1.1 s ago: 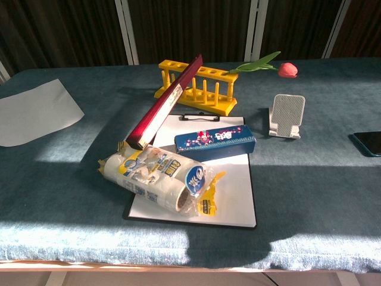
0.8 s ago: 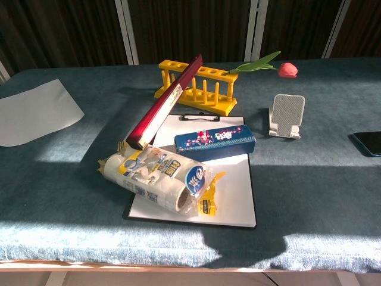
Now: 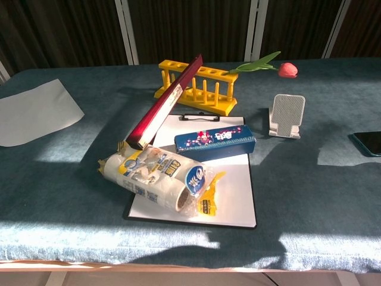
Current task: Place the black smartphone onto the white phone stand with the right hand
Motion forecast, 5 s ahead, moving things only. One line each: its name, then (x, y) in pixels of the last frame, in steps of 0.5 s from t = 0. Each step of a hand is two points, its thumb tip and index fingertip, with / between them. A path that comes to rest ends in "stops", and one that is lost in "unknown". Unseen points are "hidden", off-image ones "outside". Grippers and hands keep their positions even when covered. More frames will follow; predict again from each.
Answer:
black smartphone: (374, 144) (374, 144) (374, 144) (374, 144) (373, 143) (372, 140) (355, 110) (329, 62) (303, 58) (301, 76) (299, 88)
right robot hand: outside outside outside outside outside (380, 153)/(375, 125) (368, 125)/(349, 101) (346, 78)/(306, 62) (319, 76)/(277, 68) (317, 91)/(276, 85) (316, 101)/(275, 95)

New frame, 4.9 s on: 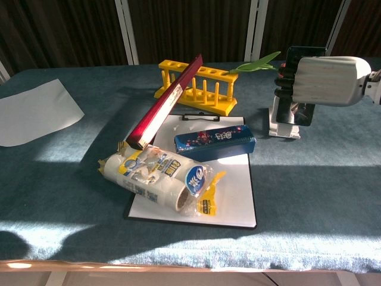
black smartphone: (301, 87) (295, 94) (293, 96) (294, 98) (295, 98) (295, 98) (293, 97) stops
right robot hand: (317, 100)/(276, 94) (311, 106)/(270, 99) (310, 108)/(269, 101) (310, 110)/(270, 104) (311, 110)/(268, 103) (311, 110)/(256, 102) (312, 110)/(255, 100) (314, 113)/(257, 93) (315, 113)/(259, 73) outside outside

